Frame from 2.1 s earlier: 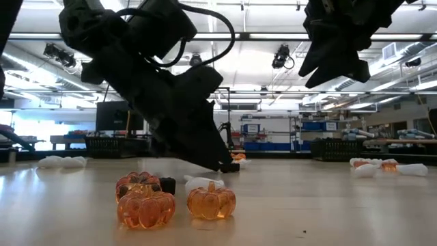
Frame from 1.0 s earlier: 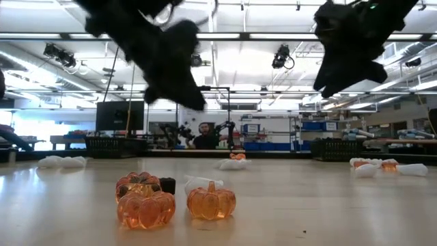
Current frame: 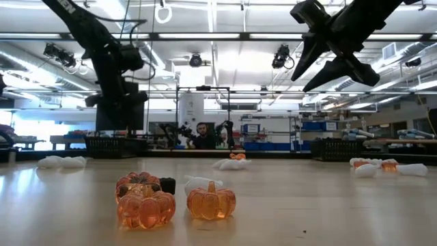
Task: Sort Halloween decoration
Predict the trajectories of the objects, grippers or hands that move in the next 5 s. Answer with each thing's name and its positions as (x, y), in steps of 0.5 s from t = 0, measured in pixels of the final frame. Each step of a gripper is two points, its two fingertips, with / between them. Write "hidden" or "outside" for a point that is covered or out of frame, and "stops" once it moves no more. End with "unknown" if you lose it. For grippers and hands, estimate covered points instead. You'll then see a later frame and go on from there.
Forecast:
small black figurine: (160, 187) (160, 187) (160, 187) (160, 187) (145, 187) (133, 187) (133, 184) (142, 176) (142, 176) (146, 178) (145, 154)
translucent orange pumpkin: (139, 189) (139, 189) (139, 189) (139, 189) (151, 190) (163, 191) stops
robot's left gripper: (121, 127)/(130, 128) (163, 120)/(172, 113) (190, 84)/(188, 68) (155, 111)/(132, 83) (157, 191)/(136, 181) (141, 213)/(130, 214) (141, 184)/(139, 183) (175, 95)/(175, 95) (144, 139)/(114, 137) (153, 190)/(119, 199) (148, 172)/(145, 172)
robot's right gripper: (293, 82)/(304, 92) (320, 106)/(334, 113) (312, 104)/(324, 109) (315, 107)/(325, 111) (320, 109)/(328, 112) (325, 108)/(332, 111) (330, 108)/(338, 111) (326, 107)/(336, 111) (324, 106)/(334, 110) stops

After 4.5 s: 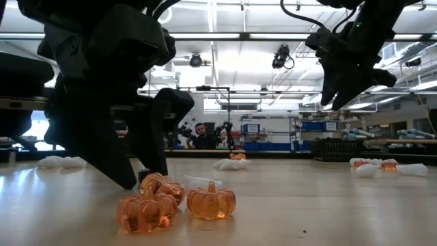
small black figurine: (146, 178) (145, 154) (144, 131) (122, 126) hidden hidden hidden hidden hidden hidden hidden
robot's left gripper: (153, 190)/(119, 199) (148, 172)/(145, 172) (154, 127)/(153, 127) (122, 127)/(124, 127) (110, 131)/(118, 131) (122, 131)/(133, 126) (170, 103)/(177, 93) (163, 66)/(165, 57) (117, 108)/(114, 101) (68, 160)/(68, 158) (70, 159)/(68, 156)
robot's right gripper: (324, 106)/(334, 111) (321, 105)/(332, 110) (313, 101)/(325, 106) (309, 100)/(322, 106) (302, 102)/(315, 108) (303, 104)/(314, 110) (311, 115)/(323, 120) (287, 99)/(298, 108) (293, 102)/(304, 111) (277, 130)/(291, 140) (281, 130)/(295, 141)

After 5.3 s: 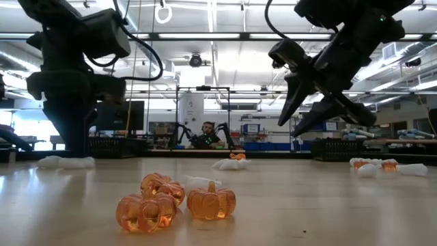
white ghost figurine: (84, 163) (87, 163) (94, 163) stops
robot's left gripper: (77, 164)/(74, 163) (83, 162)/(81, 160) (87, 158)/(87, 157) (52, 160)/(52, 160) (39, 153)/(39, 154) (17, 150)/(17, 151) outside (2, 157)/outside outside outside outside
robot's right gripper: (280, 127)/(293, 138) (280, 127)/(293, 137) (272, 123)/(285, 133) (271, 124)/(283, 134) (267, 126)/(279, 136) (264, 126)/(275, 135) (262, 124)/(272, 133) stops

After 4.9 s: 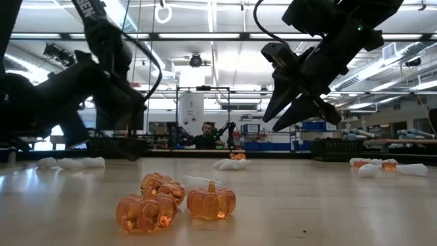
white ghost figurine: (48, 163) (48, 163) (48, 163) (50, 162) (57, 158) hidden hidden hidden hidden hidden hidden
robot's left gripper: outside (47, 153)/(45, 151) (40, 172)/(20, 170) (45, 173)/(37, 174) (31, 144)/(26, 143) outside outside outside (53, 111)/(53, 103) (78, 148)/(78, 146) (82, 148)/(79, 145)
robot's right gripper: (264, 122)/(274, 131) (266, 123)/(276, 132) (268, 124)/(278, 133) (268, 125)/(278, 134) (268, 124)/(278, 133) (269, 124)/(279, 133) (269, 125)/(278, 134) (271, 124)/(280, 134) (272, 124)/(281, 133) (279, 121)/(289, 132) (280, 121)/(290, 132)

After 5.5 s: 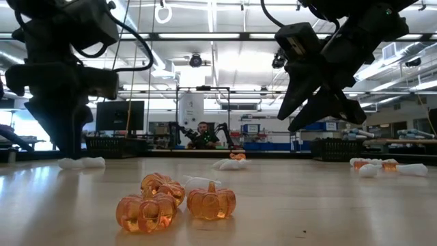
robot's left gripper: (75, 160)/(68, 156) (71, 168)/(62, 166) (68, 170)/(64, 169) outside outside outside (99, 147)/(83, 147) (100, 161)/(85, 162) (107, 163)/(95, 165) (108, 162)/(97, 164) (99, 166)/(87, 168)

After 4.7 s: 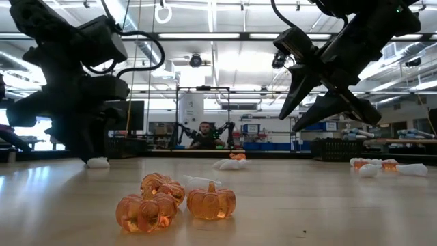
white ghost figurine: (95, 163) (93, 163) (81, 163) (64, 163) (49, 163) (41, 163) (42, 163) (33, 162) hidden hidden hidden
robot's left gripper: (103, 164)/(92, 166) (101, 166)/(89, 168) (103, 171)/(98, 171) (100, 166)/(98, 166) (42, 140)/(41, 139) (48, 159)/(26, 160) (50, 170)/(33, 173) (36, 164)/(29, 164) outside outside (79, 123)/(71, 113)
robot's right gripper: (280, 121)/(294, 132) (281, 119)/(294, 131) (285, 118)/(298, 130) (284, 121)/(297, 132) (275, 126)/(286, 136) (269, 123)/(280, 134) (269, 124)/(280, 134) (269, 124)/(280, 134) (269, 124)/(279, 134) (270, 124)/(280, 134) (272, 122)/(283, 133)

